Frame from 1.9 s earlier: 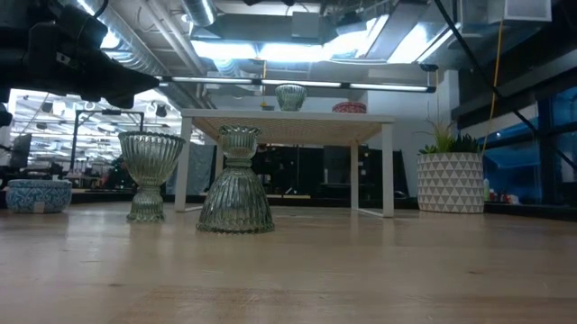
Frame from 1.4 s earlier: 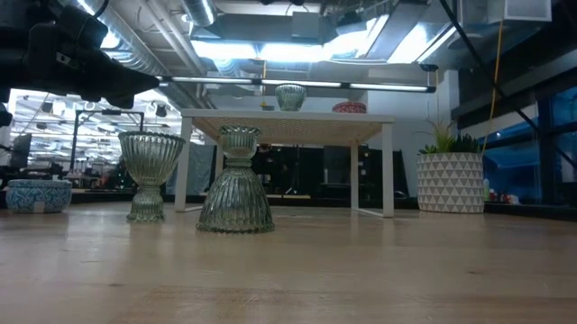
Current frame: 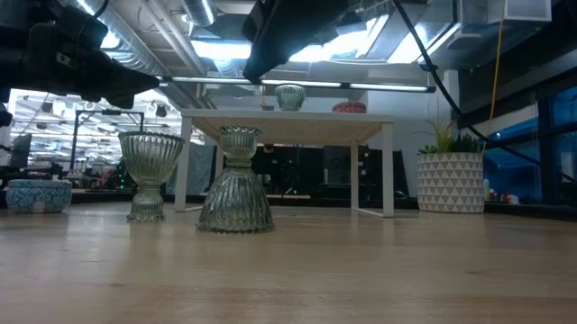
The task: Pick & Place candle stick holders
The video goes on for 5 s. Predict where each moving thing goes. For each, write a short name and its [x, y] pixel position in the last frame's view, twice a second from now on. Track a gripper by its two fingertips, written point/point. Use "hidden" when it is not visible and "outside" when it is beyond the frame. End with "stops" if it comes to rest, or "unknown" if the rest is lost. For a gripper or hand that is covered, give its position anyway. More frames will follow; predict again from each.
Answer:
ribbed glass candle holder: [236, 181] [239, 181] [241, 181] [259, 176] [299, 102] [316, 77] [230, 21] [205, 16] [206, 23] [194, 2] [188, 5]
robot's left gripper: [157, 83]/[157, 83] [157, 83]/[157, 83] [157, 83]/[157, 83] [157, 83]/[157, 83] [157, 83]/[157, 83] [158, 76]/[158, 76] [152, 13]/[152, 13] [152, 8]/[152, 8] [159, 27]/[154, 15] [165, 32]/[159, 17] [174, 32]/[169, 18]
robot's right gripper: [253, 63]/[245, 74] [242, 110]/[238, 114] [241, 135]/[237, 137] [272, 131]/[271, 132] [306, 50]/[305, 51] [324, 26]/[322, 28] outside outside [233, 3]/[234, 4] outside outside

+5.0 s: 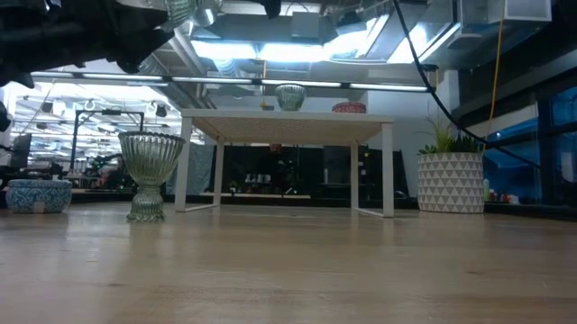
ribbed glass candle holder: [188, 5] [188, 7] [186, 10] [184, 18] [179, 39] [184, 55] [193, 60] [201, 56] [204, 54] stops
robot's left gripper: [174, 32]/[169, 18] [172, 23]/[171, 20] [172, 23]/[172, 22] [173, 27]/[173, 27] [171, 43]/[172, 43] [170, 63]/[170, 63] [182, 69]/[183, 69] [190, 58]/[191, 57] [191, 55]/[192, 55] [192, 53]/[193, 53] [192, 52]/[195, 51]
robot's right gripper: outside outside outside [211, 9]/[215, 14] [214, 17]/[226, 28] [179, 22]/[199, 23] [192, 42]/[214, 39] [201, 51]/[221, 47] [208, 49]/[216, 47] [210, 51]/[218, 49] [216, 50]/[220, 49]

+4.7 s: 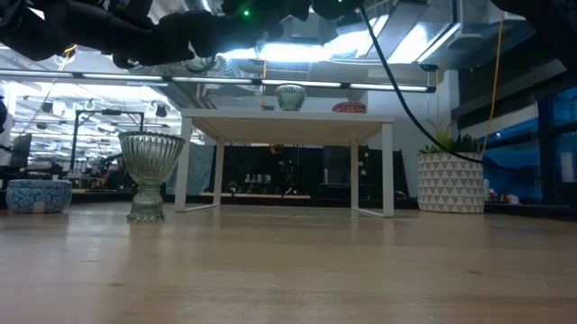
ribbed glass candle holder: [204, 52] [206, 53] [208, 54] [214, 51] [219, 49] [246, 41] [281, 47] [297, 59] [295, 73] [292, 91] [294, 93]
robot's left gripper: [192, 52]/[194, 52] [192, 52]/[195, 51] [190, 53]/[199, 52] [179, 45]/[193, 44] [171, 35]/[185, 33] [167, 44]/[182, 46] [171, 41]/[185, 43] [176, 36]/[189, 37] stops
robot's right gripper: [213, 51]/[219, 50] [216, 50]/[220, 49] [218, 50]/[219, 50] [220, 54]/[221, 53] [235, 45]/[235, 45] [263, 18]/[263, 18] [302, 25]/[302, 26] [310, 39]/[310, 40] [306, 57]/[306, 57] [304, 69]/[304, 69] [308, 72]/[308, 72]

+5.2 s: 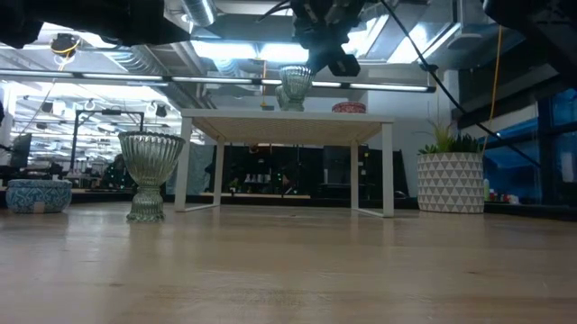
robot's right gripper: [308, 72]/[308, 72] [305, 71]/[306, 71] [305, 70]/[307, 72] [304, 73]/[306, 75] [308, 77]/[310, 79] [310, 78]/[311, 81] [308, 76]/[309, 78] [310, 76]/[312, 78] [308, 74]/[312, 79] [307, 73]/[311, 80] [316, 49]/[322, 60]

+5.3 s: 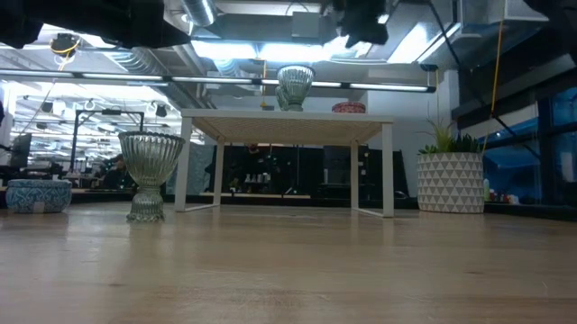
robot's left gripper: [177, 39]/[190, 40] [177, 40]/[190, 40] [177, 40]/[190, 40] [177, 44]/[190, 45] [176, 48]/[189, 49] [177, 50]/[190, 48] [190, 41]/[198, 36] [187, 46]/[196, 44] stops
robot's right gripper: [342, 34]/[346, 43] [376, 3]/[373, 13] [392, 26]/[391, 28] [326, 44]/[325, 45] [311, 30]/[310, 31] [293, 83]/[293, 83] [285, 96]/[286, 97] [294, 94]/[295, 94] [299, 114]/[299, 114] stops

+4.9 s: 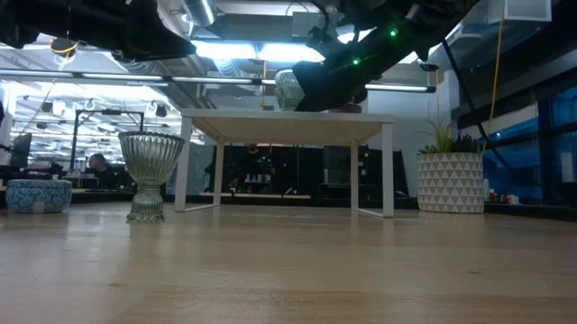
ribbed glass candle holder: [150, 175] [150, 175] [150, 175] [150, 175] [147, 174] [144, 162] [173, 114] [194, 30] [197, 2] hidden [223, 1]
robot's left gripper: [187, 53]/[196, 50] [191, 35]/[196, 27] [184, 53]/[170, 44] [162, 121]/[136, 121] [144, 137]/[126, 139] [131, 157]/[126, 158] [162, 103]/[161, 103] outside outside outside outside
robot's right gripper: [295, 112]/[296, 112] [317, 64]/[317, 64] [385, 52]/[384, 53] [388, 76]/[386, 77] [386, 75]/[385, 76] [384, 71]/[383, 72] [367, 65]/[366, 66] [349, 52]/[348, 53] outside outside outside

